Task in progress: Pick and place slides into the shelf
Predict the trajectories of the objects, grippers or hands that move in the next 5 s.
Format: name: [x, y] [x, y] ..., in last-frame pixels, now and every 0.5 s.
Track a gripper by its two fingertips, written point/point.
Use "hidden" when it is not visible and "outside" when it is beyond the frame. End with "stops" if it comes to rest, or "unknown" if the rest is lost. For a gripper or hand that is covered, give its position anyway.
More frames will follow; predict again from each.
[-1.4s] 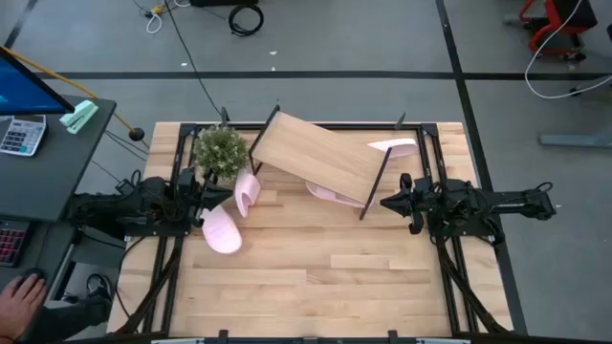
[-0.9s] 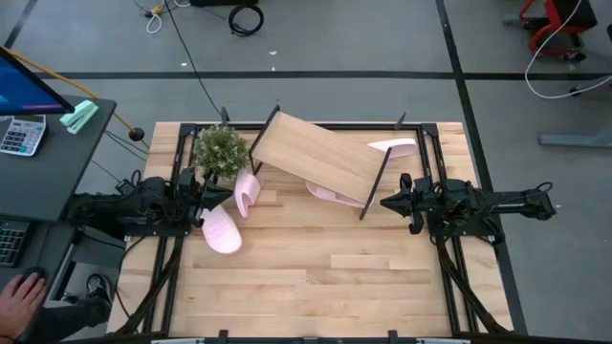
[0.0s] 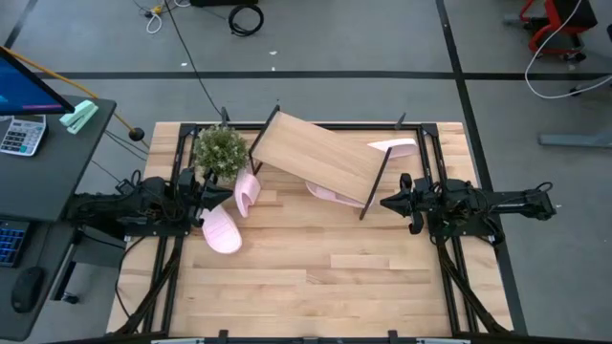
robot's left gripper: [233, 192]/[233, 194] [233, 192]/[233, 194] [233, 193]/[233, 194] [233, 192]/[233, 194] [233, 192]/[233, 194] [233, 193]/[233, 194] [233, 193]/[233, 194] [233, 192]/[233, 194] [233, 193]/[233, 194] [231, 188]/[231, 189] [242, 182]/[241, 182]
robot's right gripper: [380, 203]/[380, 201] [380, 203]/[380, 202] [380, 203]/[380, 202] [380, 203]/[380, 202] [380, 203]/[380, 202] [380, 203]/[380, 202] [380, 203]/[380, 202] [380, 203]/[380, 201] [380, 203]/[380, 201] [384, 197]/[384, 196] [396, 180]/[396, 178]

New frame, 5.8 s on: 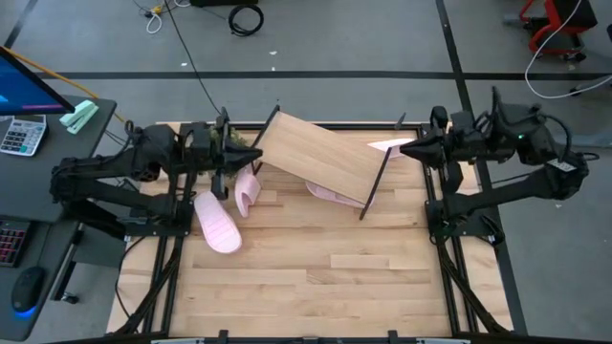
robot's left gripper: [264, 151]/[264, 153] [268, 151]/[268, 154] [273, 157]/[273, 157] [273, 160]/[273, 160] [272, 151]/[272, 152] [272, 154]/[272, 155] [264, 171]/[264, 172] [255, 190]/[256, 190] [239, 195]/[240, 196] [244, 212]/[246, 212] [245, 215]/[253, 215]
robot's right gripper: [400, 150]/[399, 147] [401, 150]/[401, 147] [391, 152]/[391, 150] [385, 154]/[385, 152] [384, 155]/[384, 153] [373, 170]/[373, 170] [373, 162]/[373, 161] stops

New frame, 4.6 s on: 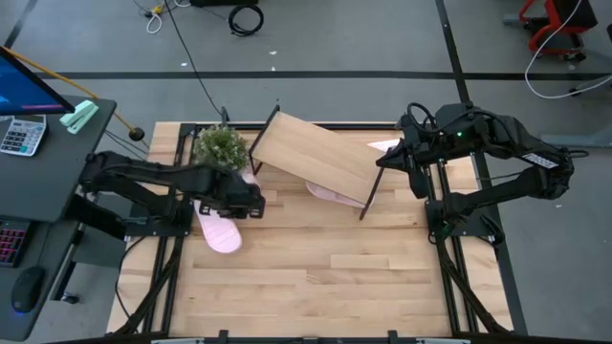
pink slide sandal: [218, 223] [218, 223] [218, 223] [218, 223] [218, 223] [218, 223] [218, 223] [217, 223] [213, 226] [205, 231] [205, 233]
robot's left gripper: [241, 215]/[244, 216] [242, 215]/[252, 215] [232, 209]/[247, 209] [229, 203]/[243, 202] [234, 207]/[247, 205] [235, 206]/[246, 205] [242, 204]/[245, 204] [237, 208]/[240, 208] [231, 213]/[234, 213] [224, 222]/[226, 222] [226, 237]/[229, 237]

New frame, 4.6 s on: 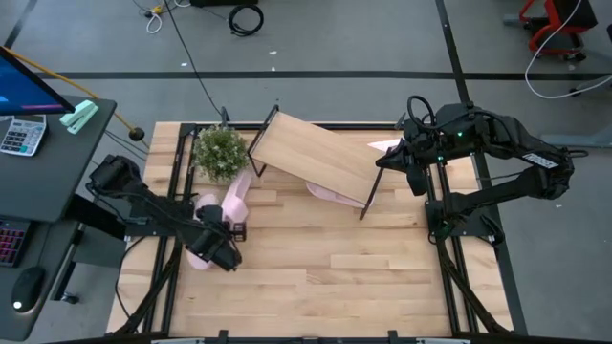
pink slide sandal: [236, 198] [242, 196] [248, 193] [250, 191] [247, 189] [244, 188] [247, 195] [258, 204] [269, 197] [281, 182] [290, 162]
robot's left gripper: [222, 226]/[225, 226] [227, 235]/[230, 236] [236, 223]/[239, 223] [235, 211]/[237, 212] [226, 208]/[228, 208] [222, 206]/[225, 206] [228, 215]/[231, 216] [237, 227]/[240, 228] [254, 225]/[256, 225] [264, 207]/[266, 207] [276, 184]/[278, 184]

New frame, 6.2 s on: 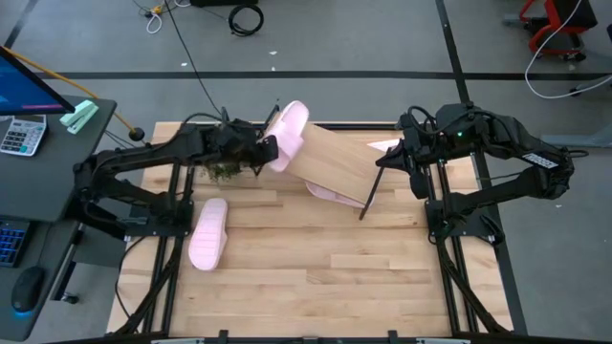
pink slide sandal: [286, 137] [286, 141] [287, 145] [283, 150] [275, 153] [274, 147] stops
robot's left gripper: [276, 156]/[277, 155] [265, 158]/[266, 157] [268, 162]/[270, 161] [277, 173]/[279, 171] [267, 174]/[268, 173] [267, 169]/[267, 168] [268, 167]/[269, 166] [270, 169]/[271, 168] [268, 170]/[271, 167] stops
robot's right gripper: [376, 164]/[376, 163] [378, 166]/[378, 165] [378, 166]/[378, 166] [371, 169]/[371, 168] [362, 171]/[362, 171] stops

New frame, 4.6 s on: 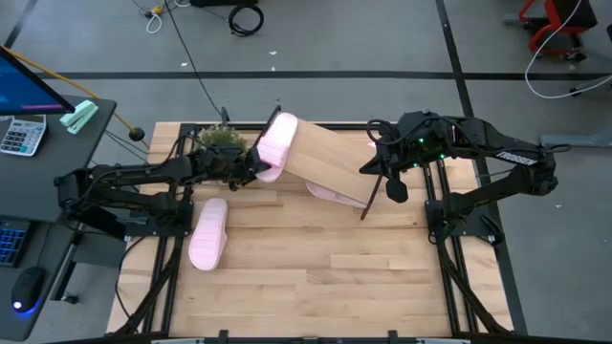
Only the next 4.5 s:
robot's left gripper: [265, 173]/[272, 166] [263, 170]/[271, 162] [265, 167]/[272, 159] [265, 171]/[273, 163] [266, 176]/[274, 168] [268, 182]/[275, 175] [265, 191]/[271, 185] [266, 208]/[276, 206] [274, 239]/[286, 240] [249, 250]/[262, 255]
robot's right gripper: [360, 172]/[360, 171] [360, 172]/[360, 171] [360, 172]/[360, 171] [360, 172]/[360, 171] [360, 172]/[360, 171] [361, 174]/[361, 173] [359, 177]/[359, 176] [359, 178]/[358, 176] [363, 196]/[362, 194] [357, 211]/[356, 210]

